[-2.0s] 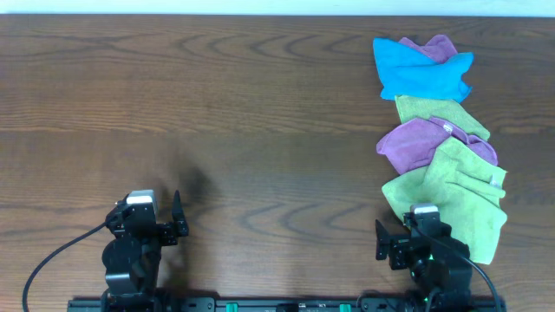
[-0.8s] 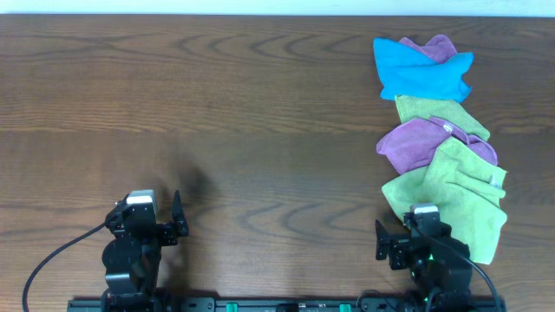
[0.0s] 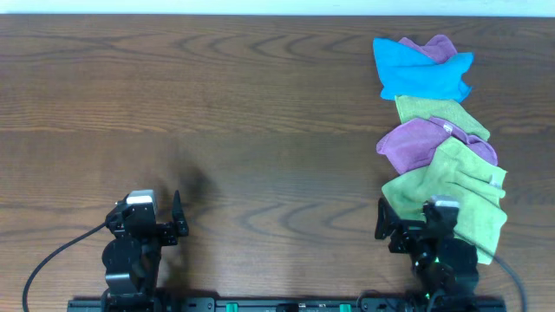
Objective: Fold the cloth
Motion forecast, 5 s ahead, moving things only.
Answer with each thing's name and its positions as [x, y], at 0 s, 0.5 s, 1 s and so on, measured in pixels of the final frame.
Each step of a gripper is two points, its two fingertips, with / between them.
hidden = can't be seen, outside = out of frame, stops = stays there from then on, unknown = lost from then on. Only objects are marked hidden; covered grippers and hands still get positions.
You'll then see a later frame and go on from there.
light green cloth: [451, 201] [451, 201] [451, 201] [451, 201] [451, 201] [439, 184] [371, 158] [247, 164] [269, 160] [287, 158] [287, 158]
robot's right gripper: [381, 200]/[422, 204] [374, 191]/[407, 197] [379, 188]/[421, 198] [422, 180]/[464, 201] [434, 172]/[459, 188] [432, 173]/[432, 173] [385, 99]/[385, 99] [230, 140]/[230, 140] [276, 128]/[289, 127] [294, 136]/[324, 134] [286, 165]/[308, 156]

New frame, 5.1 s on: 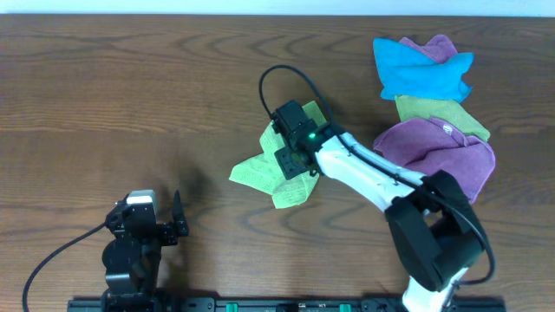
light green cloth: [287, 158] [287, 158] [303, 159] [312, 161] [311, 161] [310, 162] [307, 161] [289, 160] [264, 160] stops
robot's left gripper: [133, 196]/[177, 194] [133, 196]/[177, 194] [133, 196]/[177, 194] [133, 196]/[177, 194] [133, 196]/[177, 194] [133, 196]/[177, 194] [133, 196]/[177, 194] [133, 196]/[177, 194] [133, 196]/[177, 194] [133, 196]/[177, 194] [149, 195]/[190, 195]
robot's right gripper: [286, 165]/[306, 155] [305, 156]/[305, 156] [346, 142]/[346, 142] [364, 149]/[393, 148] [327, 148]/[327, 148] [280, 134]/[280, 134] [274, 143]/[274, 143] [235, 133]/[235, 133] [195, 141]/[200, 139] [212, 121]/[232, 106] [256, 124]/[285, 104]

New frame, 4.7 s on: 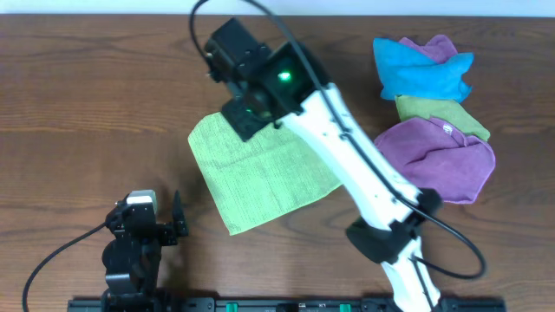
robot's left gripper: [134, 196]/[177, 194] [162, 196]/[199, 197] [170, 180]/[203, 187] [200, 192]/[226, 205] [225, 205]/[254, 219] [231, 204]/[262, 214] [229, 217]/[261, 222] [212, 239]/[246, 230] [219, 236]/[250, 222] [230, 232]/[256, 218] [237, 230]/[250, 223]
robot's right gripper: [241, 127]/[265, 109] [266, 116]/[299, 94] [302, 96]/[344, 77] [386, 174]/[437, 151] [373, 209]/[418, 192] [344, 185]/[380, 175] [332, 167]/[361, 160] [329, 167]/[350, 162] [329, 172]/[347, 168] [329, 174]/[347, 170] [337, 178]/[344, 177]

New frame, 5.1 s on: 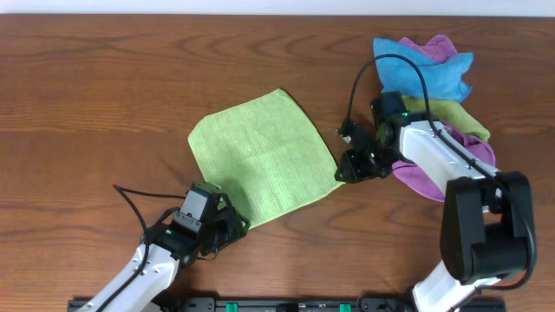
light green cloth: [264, 160] [264, 160] [259, 166] [250, 162] [250, 142] [249, 138] [248, 136] [248, 132] [247, 127] stops
robot's left gripper: [237, 230]/[250, 223] [243, 227]/[244, 226] [227, 235]/[228, 235] [206, 215]/[207, 215] [198, 178]/[199, 178] [188, 151]/[188, 151] [186, 138]/[186, 138] [180, 125]/[181, 125] [170, 144]/[189, 129] [160, 138]/[184, 124] [162, 142]/[187, 126]
robot's right gripper: [337, 178]/[344, 177] [339, 185]/[339, 185] [330, 194]/[330, 194] [305, 186]/[305, 186] [294, 133]/[294, 133] [286, 118]/[286, 118] [283, 97]/[283, 97] [282, 91]/[282, 91] [277, 90]/[294, 91] [275, 93]/[292, 93] [271, 86]/[287, 82]

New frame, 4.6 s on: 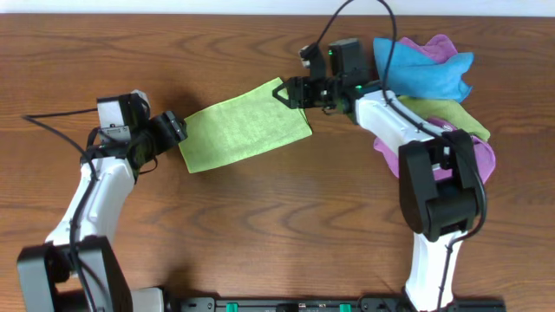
robot's left gripper: [159, 138]/[184, 123] [161, 140]/[187, 125] [165, 136]/[188, 120] [172, 136]/[188, 123] [180, 130]/[181, 129] [181, 136]/[182, 136] [171, 135]/[189, 120] [180, 123]/[194, 109] [188, 118]/[197, 109] [194, 118]/[194, 117] [196, 118]/[204, 108]
robot's right gripper: [272, 92]/[288, 91] [272, 84]/[288, 80] [272, 86]/[287, 82] [274, 92]/[285, 89] [275, 86]/[275, 86] [276, 88]/[276, 88] [299, 86]/[299, 86] [297, 88]/[297, 88] [297, 89]/[297, 89] [293, 91]/[293, 91] [292, 91]/[292, 91]

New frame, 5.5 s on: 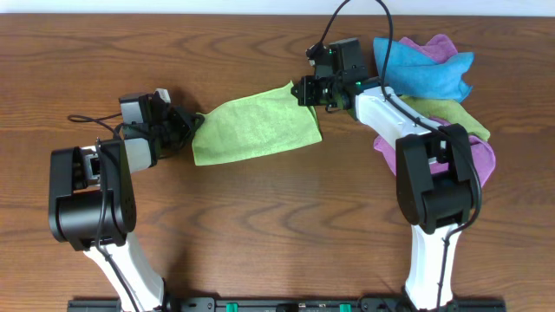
robot's left gripper: [202, 119]/[202, 118] [205, 109]/[207, 107] [200, 116]/[201, 116] [203, 131]/[203, 131] [209, 155]/[210, 154] [207, 160]/[207, 160] [202, 124]/[203, 124] [198, 123]/[198, 123] [203, 129]/[204, 129] [203, 126]/[204, 126] [205, 119]/[206, 119]
robot's right gripper: [292, 91]/[292, 91] [292, 88]/[292, 88] [295, 84]/[295, 84] [303, 94]/[303, 94] [314, 123]/[314, 123] [319, 131]/[319, 131] [312, 97]/[312, 97] [311, 106]/[311, 106] [315, 120]/[315, 120] [313, 118]/[313, 118] [310, 102]/[310, 102]

